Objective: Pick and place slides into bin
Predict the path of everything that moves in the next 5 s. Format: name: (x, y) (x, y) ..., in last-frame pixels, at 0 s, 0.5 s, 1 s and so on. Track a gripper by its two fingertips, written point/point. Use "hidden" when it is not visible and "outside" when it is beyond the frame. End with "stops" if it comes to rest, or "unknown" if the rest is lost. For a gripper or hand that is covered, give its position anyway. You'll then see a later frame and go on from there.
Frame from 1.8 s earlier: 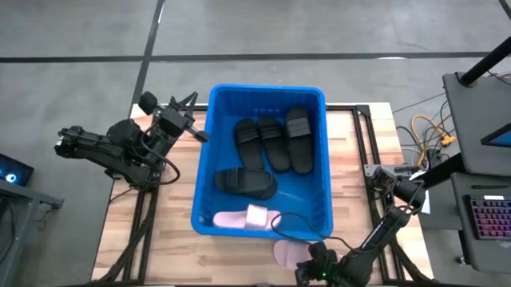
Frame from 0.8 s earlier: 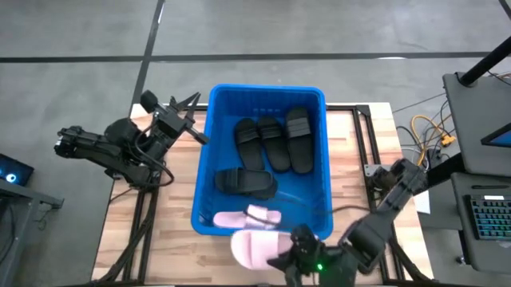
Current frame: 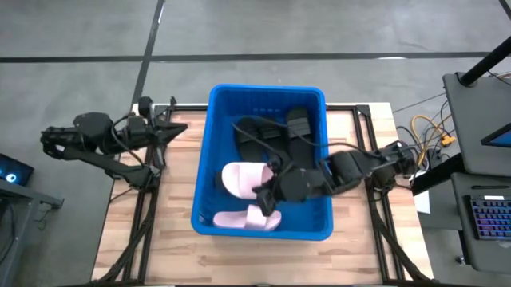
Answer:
pink slide sandal: (265, 180) (259, 171) (251, 183) (251, 195) (249, 206) (240, 213) stops
robot's left gripper: (190, 126)/(190, 126) (173, 114)/(173, 114) (155, 110)/(155, 110) (136, 104)/(136, 104) stops
robot's right gripper: (256, 189)/(256, 189) (248, 177)/(248, 177) (239, 188)/(239, 188) (238, 202)/(238, 202) (237, 208)/(237, 208) (229, 217)/(229, 217) (229, 216)/(234, 216) (236, 209)/(246, 206) (229, 168)/(234, 162) (270, 133)/(270, 133) (335, 131)/(335, 131)

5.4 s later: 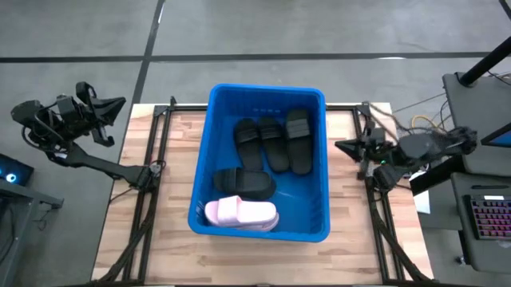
robot's left gripper: (135, 101)/(135, 101) (142, 104)/(142, 104) (141, 101)/(141, 101) (141, 101)/(141, 101) (144, 102)/(144, 102) (146, 103)/(146, 103) (177, 139)/(177, 139) (193, 157)/(193, 157) (196, 159)/(196, 159) (199, 163)/(199, 163) (199, 164)/(199, 164)
robot's right gripper: (336, 143)/(336, 143) (327, 140)/(327, 140) (347, 132)/(347, 132) (349, 147)/(349, 147) (333, 160)/(333, 160) (328, 166)/(328, 166) (328, 158)/(328, 158) (329, 152)/(329, 152) (330, 150)/(330, 150) (326, 155)/(326, 155) (325, 164)/(325, 164)

